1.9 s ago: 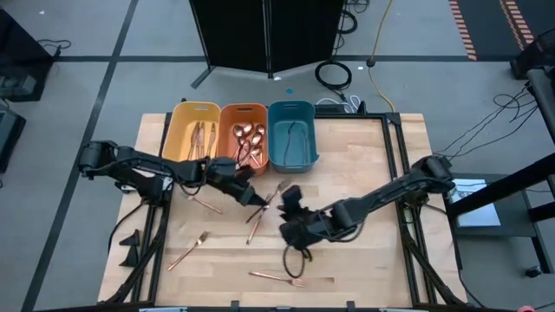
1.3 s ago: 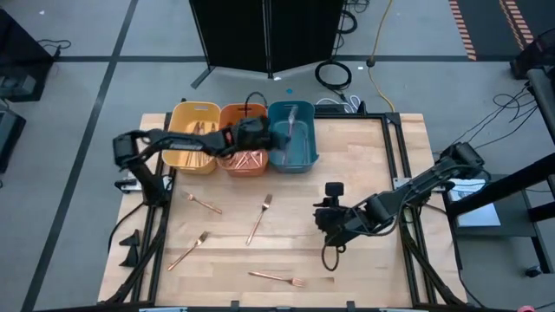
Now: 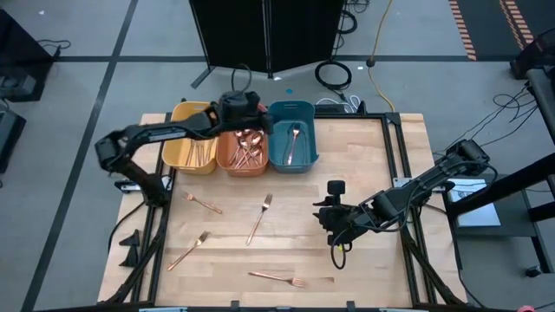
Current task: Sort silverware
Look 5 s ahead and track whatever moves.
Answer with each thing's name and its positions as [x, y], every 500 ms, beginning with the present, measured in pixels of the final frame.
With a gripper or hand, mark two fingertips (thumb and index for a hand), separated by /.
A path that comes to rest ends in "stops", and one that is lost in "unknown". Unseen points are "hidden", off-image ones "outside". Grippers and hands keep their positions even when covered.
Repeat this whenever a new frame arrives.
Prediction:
copper fork: [278, 278] [278, 278] [278, 278] [278, 278] [278, 278] [278, 278] [278, 278] hidden [287, 133] [283, 128] [282, 135]
robot's left gripper: [279, 117]/[282, 118] [249, 198]/[250, 201] [273, 270]/[272, 275] [283, 280]/[281, 285] [280, 275]/[278, 280] [278, 274]/[276, 279] [277, 273]/[277, 273] [280, 224]/[280, 224] [289, 150]/[289, 150] [281, 126]/[282, 126] [277, 123]/[282, 123]
robot's right gripper: [314, 212]/[314, 205] [313, 220]/[312, 212] [318, 236]/[317, 229] stops

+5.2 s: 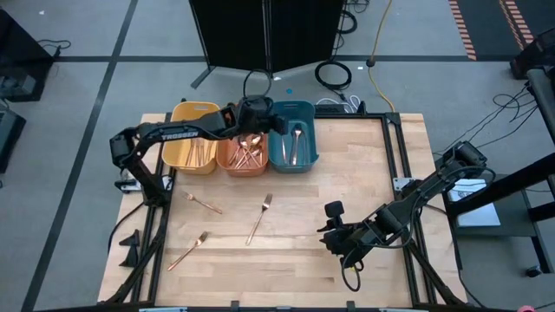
copper fork: [201, 203] hidden hidden hidden hidden hidden [202, 204] [208, 206] hidden hidden [280, 132]
robot's left gripper: [284, 119]/[288, 120] [281, 179]/[284, 184] [208, 208]/[208, 214] [194, 205]/[193, 211] [200, 199]/[199, 205] [199, 200]/[198, 205] [198, 202]/[197, 205] [204, 204]/[204, 204] [227, 199]/[227, 199] [258, 156]/[257, 156] [278, 122]/[278, 122]

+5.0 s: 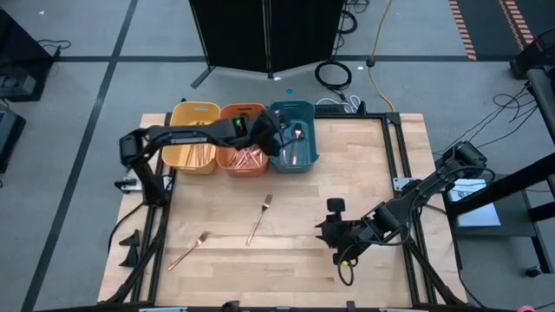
copper fork: [280, 132] [291, 131] [294, 137] stops
copper fork: [189, 250] [189, 250] [189, 250] [189, 250] [189, 250] [189, 250] [189, 250] [189, 250] [189, 250] [198, 245] [208, 240]
human hand: outside [242, 309]/[262, 296] [237, 310]/[253, 300] [232, 310]/[244, 303] outside outside outside outside outside outside outside
robot's left gripper: [278, 122]/[278, 122] [287, 119]/[285, 120] [288, 119]/[285, 120] [288, 118]/[287, 122] [250, 162]/[250, 167] [208, 206]/[209, 210] [195, 231]/[198, 235] [194, 247]/[196, 251] [191, 249]/[193, 253] [193, 251]/[194, 251] [214, 240]/[214, 240]

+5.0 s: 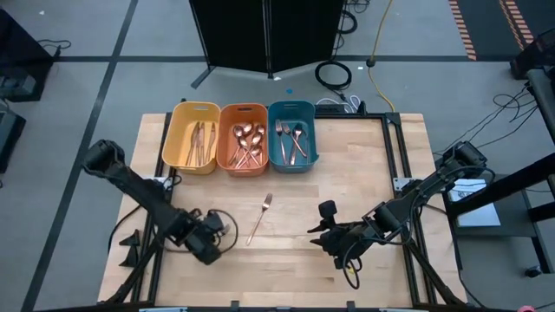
copper fork: [208, 240] [265, 201] [285, 154] [297, 129] [294, 138] [292, 146] stops
robot's left gripper: [214, 240]/[214, 240] [268, 194]/[268, 194] [278, 138]/[278, 138] [296, 127]/[296, 127] [291, 126]/[293, 127] [291, 108]/[294, 109] [285, 135]/[287, 139] [263, 181]/[265, 186] [258, 207]/[261, 211] [263, 209]/[266, 213] [259, 214]/[262, 217]
robot's right gripper: [311, 240]/[309, 232] [312, 234]/[310, 227] [309, 198]/[312, 191] [316, 177]/[320, 171] [315, 176]/[320, 170] [315, 179]/[319, 173] [314, 181]/[318, 175] [313, 189]/[316, 183] [311, 202]/[313, 195] stops

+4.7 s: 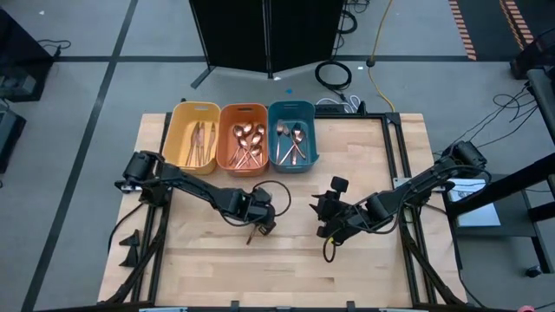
copper fork: [259, 218] [262, 209] [265, 200] [267, 191] [285, 141] [285, 126] [284, 128] [287, 141] [289, 146] stops
robot's left gripper: [260, 210]/[263, 214] [258, 216]/[261, 219] [262, 219]/[262, 219] [273, 191]/[273, 191] [290, 144]/[291, 144] [282, 122]/[282, 122] [283, 123]/[285, 123] [286, 114]/[288, 114] [271, 136]/[272, 138] [232, 156]/[232, 158] [223, 168]/[223, 171]
robot's right gripper: [310, 203]/[313, 196] [311, 203]/[313, 196] [310, 203]/[313, 196] [310, 203]/[312, 196] [309, 181]/[313, 175] [301, 164]/[305, 158] [298, 166]/[302, 159] [298, 166]/[301, 159] [296, 175]/[297, 167] [321, 164]/[321, 164] [336, 173]/[336, 173]

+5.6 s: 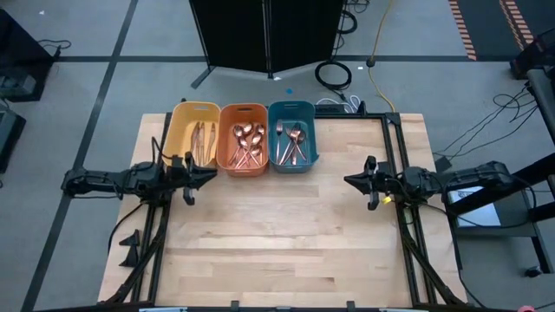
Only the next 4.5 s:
robot's right gripper: [344, 179]/[344, 179] [344, 182]/[344, 182] [343, 191]/[343, 191] stops

